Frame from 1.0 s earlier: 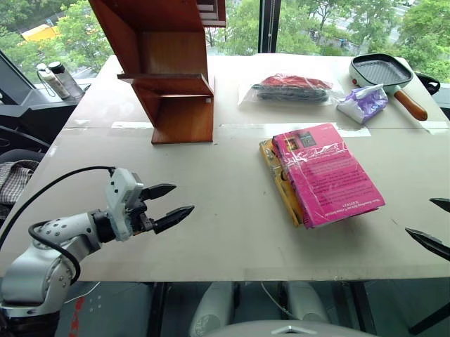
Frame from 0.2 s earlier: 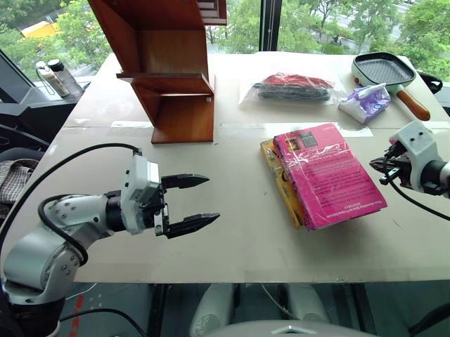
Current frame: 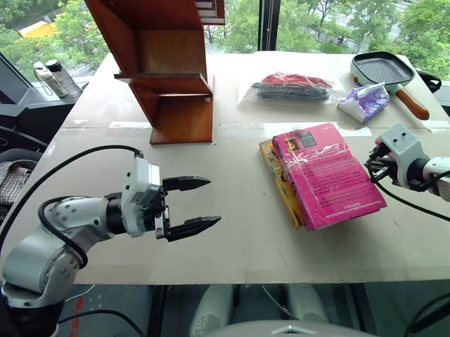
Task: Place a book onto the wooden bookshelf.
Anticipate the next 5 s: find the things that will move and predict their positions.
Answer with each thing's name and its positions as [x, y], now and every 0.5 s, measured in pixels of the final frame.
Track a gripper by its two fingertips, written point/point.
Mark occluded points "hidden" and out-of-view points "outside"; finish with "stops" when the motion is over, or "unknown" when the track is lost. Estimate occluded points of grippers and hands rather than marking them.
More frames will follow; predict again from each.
pink book: [325, 174] [312, 177] [307, 178] [307, 178] [306, 167] [302, 114] [297, 61] [282, 8] [231, 33] [179, 58] [160, 68]
left gripper: [211, 181]/[221, 218] [210, 189]/[222, 224] [216, 185]/[226, 209] [251, 169]/[243, 178] [280, 155]/[270, 173] [270, 117]/[261, 130] [259, 79]/[253, 87] [240, 27]/[241, 24] [210, 37]/[211, 44] [179, 47]/[181, 64] [180, 69]/[183, 92]
right gripper: [364, 163]/[364, 166] [341, 164]/[341, 167] [352, 168]/[349, 178] [387, 185]/[370, 220] [402, 182]/[381, 218] [391, 158]/[368, 193] [380, 134]/[355, 168] [381, 100]/[354, 133] [382, 96]/[357, 130] [383, 91]/[360, 127] [391, 95]/[368, 130]

